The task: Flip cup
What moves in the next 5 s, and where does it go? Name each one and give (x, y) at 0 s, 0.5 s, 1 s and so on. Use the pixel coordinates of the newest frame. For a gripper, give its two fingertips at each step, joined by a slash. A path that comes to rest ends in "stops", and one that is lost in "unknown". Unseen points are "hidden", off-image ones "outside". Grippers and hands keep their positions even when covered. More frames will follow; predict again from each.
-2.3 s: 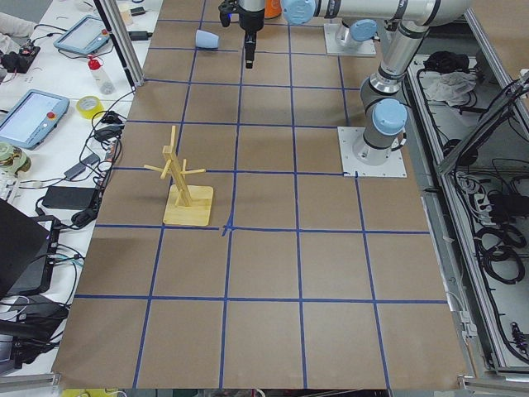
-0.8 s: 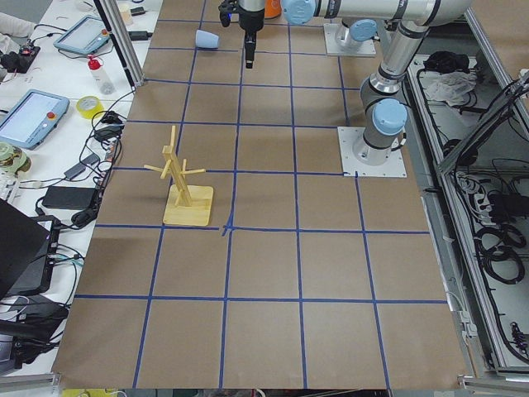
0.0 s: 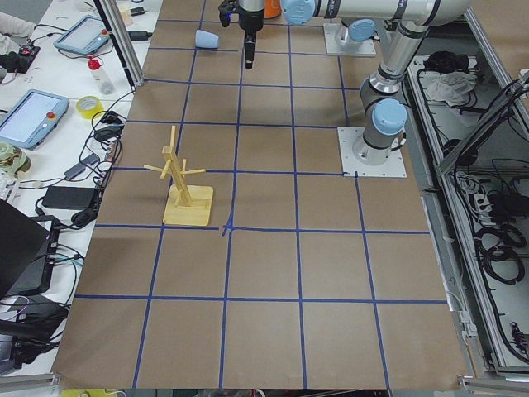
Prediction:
light blue cup: (207, 40) (207, 40) (207, 40) (207, 40) (207, 41) (207, 42) (212, 61) (217, 72) (223, 79) (228, 85) (230, 87)
robot's right gripper: outside (208, 22)/(210, 11) (206, 40)/(208, 29) (206, 47)/(207, 37) (206, 47)/(207, 38) (207, 51)/(205, 42) (219, 71)/(210, 62) (227, 83)/(212, 77) (232, 87)/(217, 85) (237, 90)/(221, 89) (239, 90)/(220, 88)

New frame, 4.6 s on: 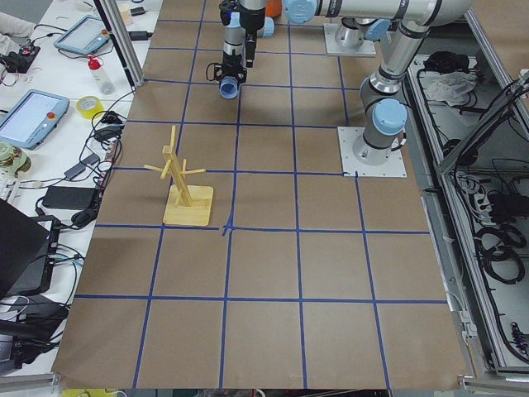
robot's left gripper: (249, 68)/(250, 52) (249, 68)/(250, 52) (249, 68)/(250, 52) (250, 70)/(250, 53) (243, 82)/(242, 61) (226, 85)/(225, 63) (222, 88)/(219, 67) (228, 96)/(225, 76) (230, 90)/(226, 70) (226, 82)/(224, 72) (222, 75)/(221, 74)
robot's right gripper: (237, 91)/(222, 89) (239, 89)/(220, 87) (238, 65)/(219, 62) (243, 9)/outside outside outside outside outside outside outside outside

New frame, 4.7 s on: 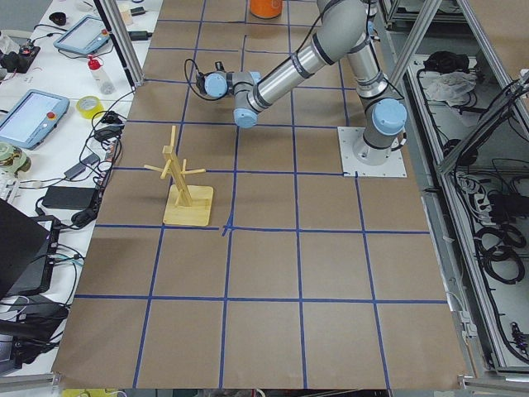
light blue cup: hidden hidden (212, 79) (206, 96) (197, 116) (191, 131) (193, 133) stops
robot's left gripper: (224, 78)/(224, 75) (219, 72)/(218, 71) (210, 69)/(209, 68) (208, 93)/(208, 92) (198, 111)/(198, 110) (194, 122)/(194, 121) (195, 124)/(195, 123) (193, 123)/(196, 117) (206, 105)/(211, 89) (230, 72)/(234, 58) (247, 57)/(250, 42)

